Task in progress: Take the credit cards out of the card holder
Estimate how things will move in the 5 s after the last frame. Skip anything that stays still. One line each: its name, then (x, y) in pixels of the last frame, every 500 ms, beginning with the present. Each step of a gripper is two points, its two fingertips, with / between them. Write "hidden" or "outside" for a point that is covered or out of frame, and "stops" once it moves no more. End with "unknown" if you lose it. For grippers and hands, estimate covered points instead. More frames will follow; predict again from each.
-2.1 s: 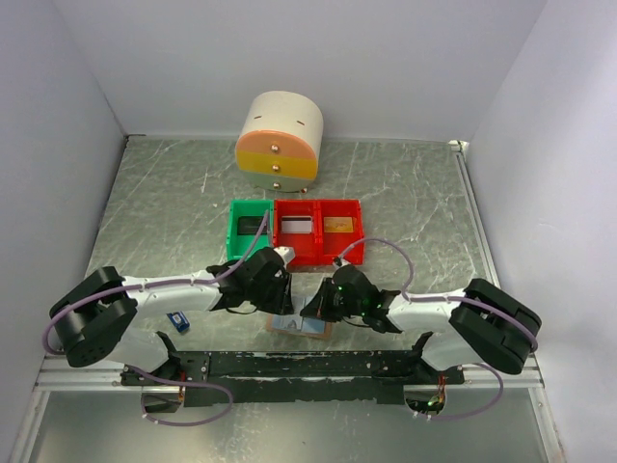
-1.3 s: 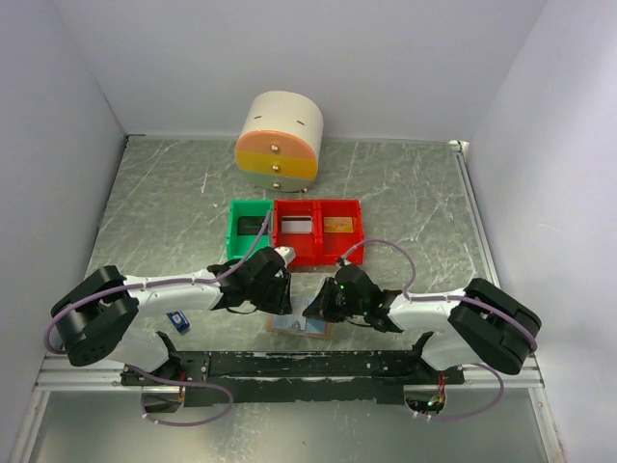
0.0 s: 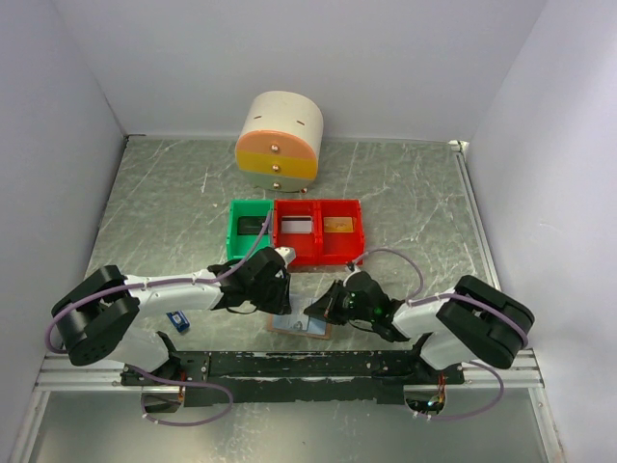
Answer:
silver credit card: (307, 314) (307, 314) (307, 314) (307, 314) (307, 313) (310, 304) (312, 301) (301, 297) (292, 294) hidden hidden
robot's left gripper: (285, 310)/(290, 311) (286, 310)/(290, 312) (286, 310)/(291, 312) (287, 311)/(292, 312) (287, 310)/(292, 312) (281, 309)/(288, 310) (267, 295)/(284, 298) (239, 264)/(269, 265) (191, 243)/(223, 239) (172, 244)/(206, 237) (164, 244)/(199, 235)
robot's right gripper: (306, 311)/(306, 311) (309, 312)/(311, 313) (304, 309)/(307, 311) (302, 312)/(304, 314) (305, 313)/(306, 313) (313, 300)/(314, 300) (314, 301)/(315, 301) (306, 287)/(307, 286) (294, 287)/(295, 286) (323, 220)/(324, 219) (296, 215)/(296, 214)

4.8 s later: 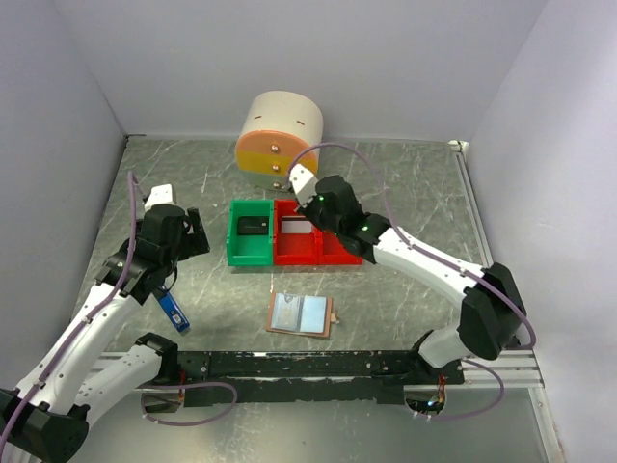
robot's left gripper: (166, 244)/(200, 236) (157, 244)/(192, 234) (153, 243)/(188, 232) (152, 244)/(186, 232) (153, 244)/(187, 233) (154, 244)/(188, 233) (156, 245)/(190, 234) (158, 245)/(191, 235) stops
robot's right gripper: (309, 206)/(310, 205) (289, 225)/(289, 224) (291, 226)/(291, 225) (295, 219)/(296, 217) (297, 220)/(297, 219) (298, 219)/(298, 218) (299, 224)/(300, 219) (299, 227)/(301, 217) (298, 229)/(302, 215) (298, 231)/(302, 215) (291, 212)/(316, 198)

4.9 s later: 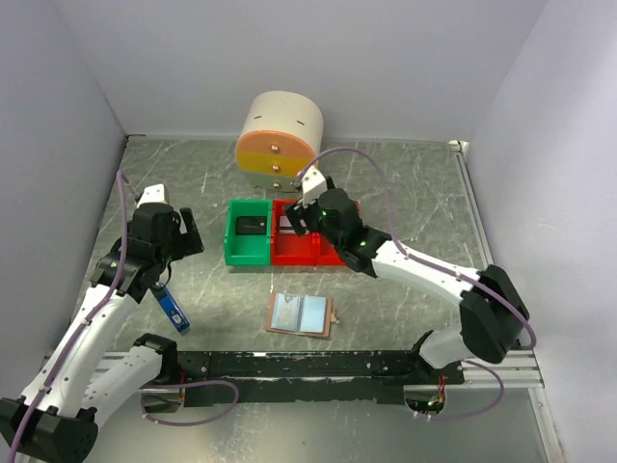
robot's left gripper: (162, 246)/(196, 237) (162, 245)/(196, 237) (161, 246)/(195, 236) (161, 246)/(195, 236) (161, 246)/(195, 237) (161, 246)/(195, 237) (161, 246)/(195, 237) (161, 246)/(195, 237) (190, 246)/(219, 241) (242, 292)/(263, 291) (240, 316)/(260, 312)
robot's right gripper: (291, 212)/(315, 196) (292, 269)/(317, 265) (279, 299)/(303, 297) (279, 305)/(302, 302) (275, 307)/(298, 304) (277, 307)/(295, 305) (275, 308)/(301, 305) (278, 308)/(303, 305) (279, 309)/(300, 306) (276, 313)/(297, 309) (274, 315)/(298, 309)

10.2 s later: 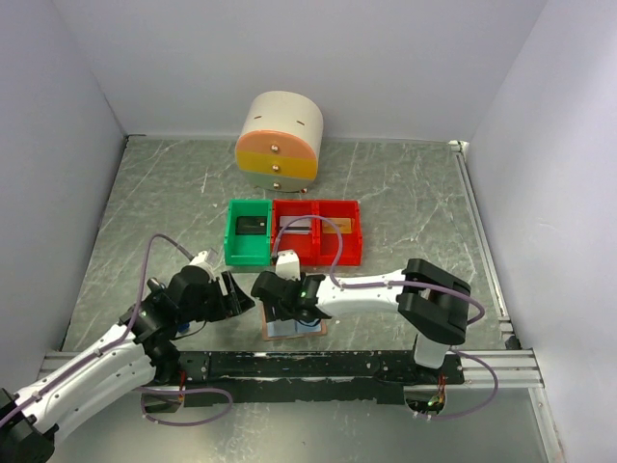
robot's left gripper: (235, 307)/(254, 302) (239, 307)/(257, 303) (256, 315)/(269, 313) (267, 320)/(276, 319) (276, 326)/(280, 325) (278, 321)/(278, 321) (269, 318)/(277, 317) (285, 315)/(297, 316) (289, 314)/(304, 316) (268, 311)/(284, 311) (278, 313)/(293, 313)
robot's right gripper: (271, 311)/(294, 306) (276, 310)/(294, 307) (275, 308)/(293, 307) (275, 308)/(292, 308) (275, 308)/(292, 308) (273, 306)/(297, 305) (294, 303)/(321, 303) (300, 301)/(326, 303) (305, 301)/(328, 303) (293, 303)/(302, 303) (300, 305)/(309, 306)

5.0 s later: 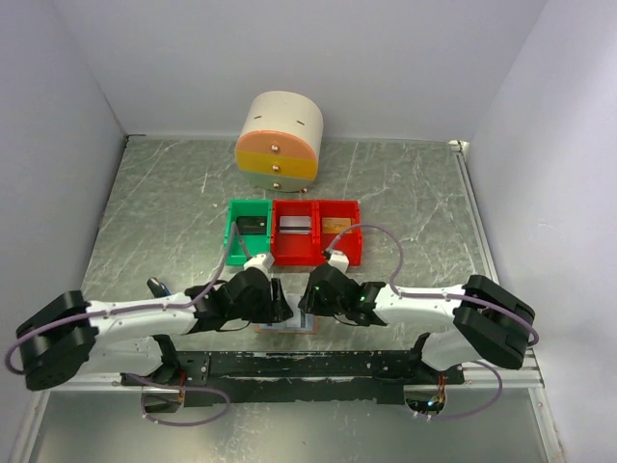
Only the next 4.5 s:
robot's left gripper: (277, 313)/(293, 313) (289, 313)/(298, 313) (295, 315)/(300, 315) stops

